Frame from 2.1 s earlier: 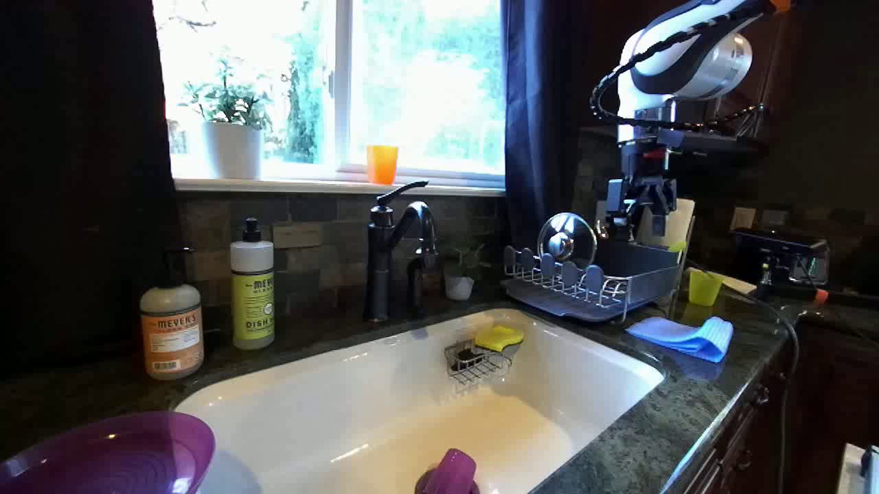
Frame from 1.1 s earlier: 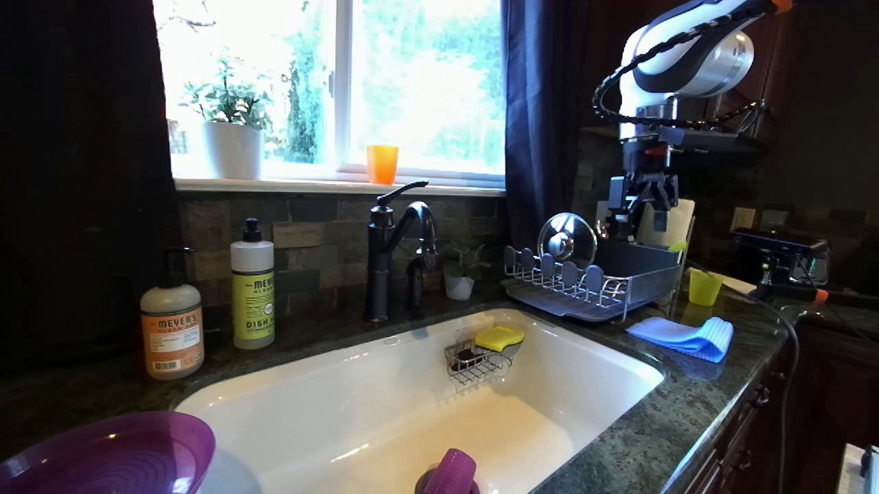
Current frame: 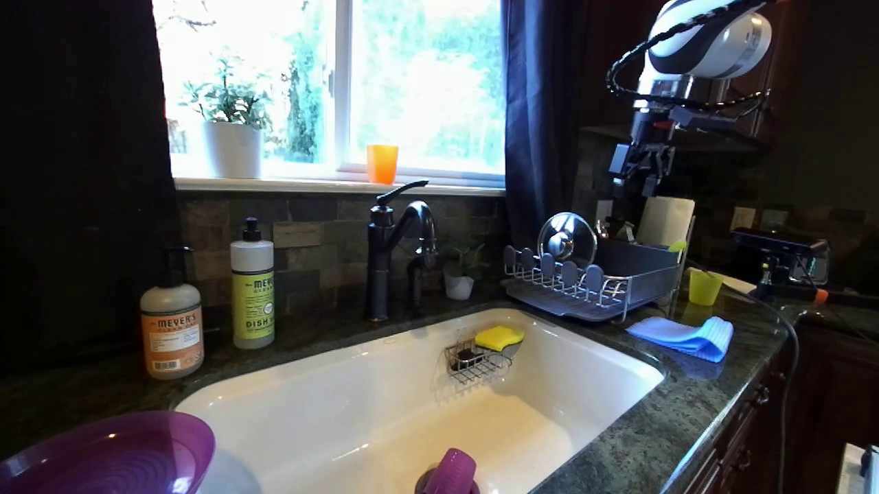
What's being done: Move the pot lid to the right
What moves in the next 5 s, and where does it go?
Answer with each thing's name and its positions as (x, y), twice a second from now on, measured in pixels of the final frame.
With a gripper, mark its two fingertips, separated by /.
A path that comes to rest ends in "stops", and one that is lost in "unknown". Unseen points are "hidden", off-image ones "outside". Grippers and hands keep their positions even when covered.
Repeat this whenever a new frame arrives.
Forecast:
glass pot lid: (566, 244) (566, 244) (566, 244) (566, 244) (566, 244) (566, 244) (566, 244) (569, 234) (572, 224) (587, 215) (645, 214)
gripper: (648, 196)/(621, 199) (618, 197)/(601, 190) (603, 205)/(588, 194) (597, 208)/(579, 195) (588, 217)/(571, 202) (582, 224)/(566, 213) (574, 227)/(568, 224) (573, 225)/(568, 223) (572, 209)/(568, 207) (588, 195)/(584, 193) (664, 192)/(662, 187)

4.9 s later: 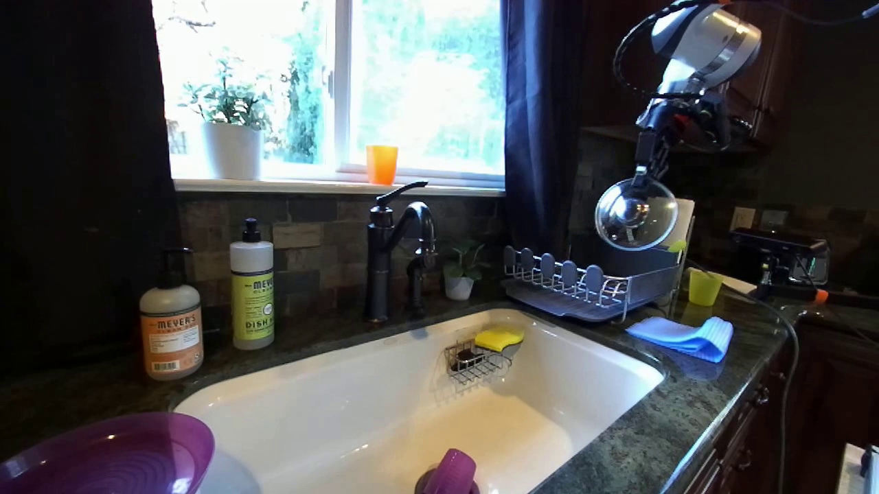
glass pot lid: (636, 214) (669, 214) (663, 214) (653, 214) (636, 216) (619, 217) (606, 223) (601, 233) (597, 241) (594, 246) (591, 250)
gripper: (643, 193)/(641, 188) (675, 191)/(674, 187) (660, 191)/(655, 188) (662, 194)/(655, 191) (646, 187)/(639, 184) (634, 192)/(628, 188) (618, 203)/(611, 200) (612, 219)/(605, 215) (610, 222)/(604, 219) (607, 228)/(601, 224) (601, 229)/(595, 226)

